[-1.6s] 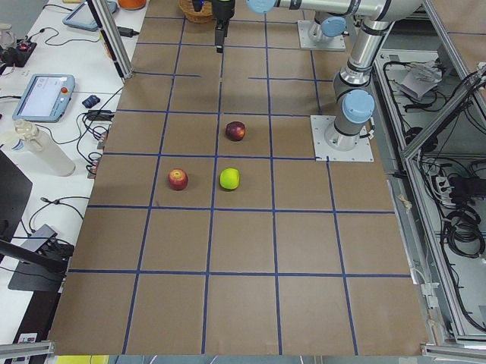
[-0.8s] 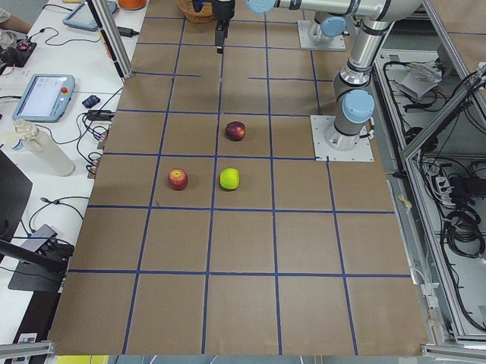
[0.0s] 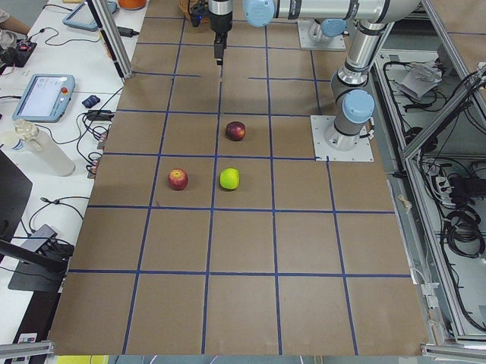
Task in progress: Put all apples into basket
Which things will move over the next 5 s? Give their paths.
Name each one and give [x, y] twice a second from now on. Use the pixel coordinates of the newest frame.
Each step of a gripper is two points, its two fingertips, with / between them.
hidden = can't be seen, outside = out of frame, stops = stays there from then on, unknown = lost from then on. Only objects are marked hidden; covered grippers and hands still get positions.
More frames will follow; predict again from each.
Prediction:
dark red apple: [235, 130] [235, 130] [235, 130] [235, 130] [235, 130] [224, 111] [222, 92] [221, 74] [220, 68] [221, 70] hidden
robot's left gripper: [220, 65]/[224, 50] [226, 99]/[230, 83] [232, 122]/[236, 108] [235, 134]/[241, 120] [234, 136]/[239, 124] [227, 119]/[228, 107] [225, 85]/[222, 73] [223, 73]/[219, 61] [225, 75]/[221, 62] [218, 71]/[214, 57] [215, 83]/[214, 67]
robot's right gripper: outside outside outside outside outside outside outside outside outside outside [227, 11]/[228, 1]

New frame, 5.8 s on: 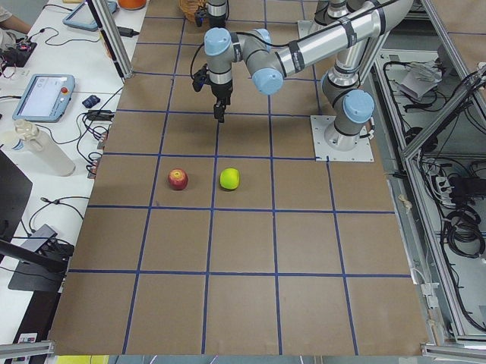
dark red apple: hidden hidden hidden [221, 71] hidden hidden hidden hidden hidden [202, 10] [202, 10]
green apple: [229, 179] [229, 179] [229, 179] [229, 179] [228, 171] [226, 162] [224, 146] [223, 118] [222, 91] [221, 70] [220, 70]
robot's left gripper: [223, 129]/[230, 113] [228, 165]/[235, 147] [227, 178]/[234, 160] [227, 184]/[234, 167] [226, 188]/[232, 170] [227, 183]/[230, 166] [223, 153]/[222, 137] [224, 110]/[218, 98] [227, 81]/[218, 70] [227, 77]/[217, 65] [223, 72]/[212, 59]
robot's right gripper: [219, 60]/[219, 49] [220, 71]/[220, 59] [219, 75]/[219, 64] [220, 77]/[220, 67] [213, 58]/[214, 49] [197, 12]/[201, 5] outside outside outside outside outside

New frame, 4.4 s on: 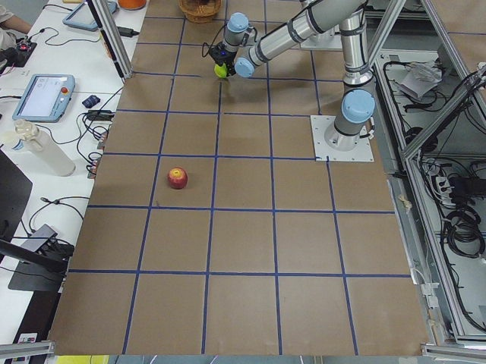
green apple: [222, 70] [220, 70] [221, 70] [221, 70] hidden hidden hidden [221, 70] [221, 70] [216, 54] [209, 34]
red-yellow apple: [178, 179] [178, 179] [178, 179] [177, 178] [177, 177] [177, 177] [177, 177] [177, 177] [177, 177] [181, 158] [185, 134]
robot's left gripper: [227, 76]/[217, 65] [224, 73]/[213, 60] [220, 78]/[211, 64] [210, 110]/[207, 94] [200, 150]/[204, 133] [191, 176]/[197, 158] [185, 186]/[191, 168] [178, 187]/[184, 170] [175, 185]/[182, 167] [173, 181]/[179, 167] [178, 161]/[182, 147]
robot's right gripper: outside outside outside [200, 8]/outside [206, 38]/[209, 28] [204, 58]/[213, 49] [209, 68]/[218, 59] [213, 70]/[222, 61] [215, 73]/[224, 63] [216, 74]/[225, 65] [211, 65]/[219, 59]

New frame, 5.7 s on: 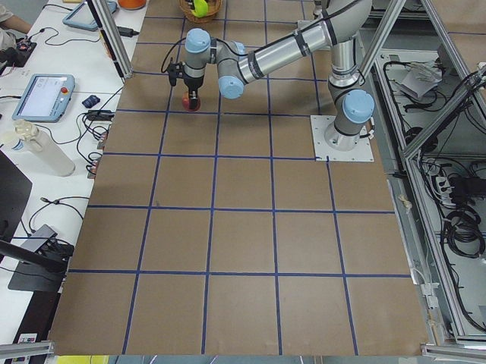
red-yellow apple: [191, 102] [205, 73] [215, 71] stops
robot's left gripper: [192, 110]/[191, 96] [207, 77]/[202, 66] [218, 74]/[213, 63] [223, 73]/[216, 61] [224, 61]/[216, 47] [233, 55]/[230, 40] [228, 58]/[231, 43] [229, 58]/[232, 43] [232, 58]/[233, 43] stops
robot's right gripper: [195, 12]/[202, 7] outside outside [204, 1]/outside [205, 3]/outside outside [200, 8]/outside [202, 33]/[208, 24] [204, 59]/[212, 49] [208, 71]/[218, 61] [212, 76]/[222, 66]

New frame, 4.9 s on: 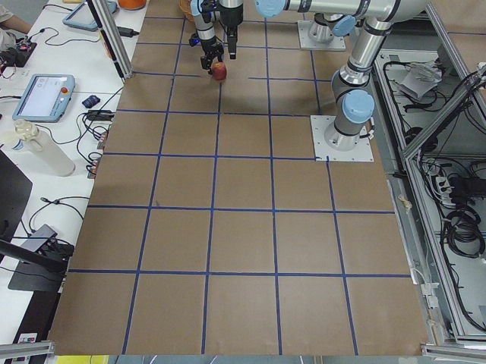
robot's right gripper: [212, 75]/[221, 66] [215, 78]/[223, 69] [209, 70]/[217, 63] [191, 31]/[200, 25] [194, 4]/outside [197, 7]/[201, 0] [200, 13]/[203, 6] [202, 10]/[206, 1] outside outside outside

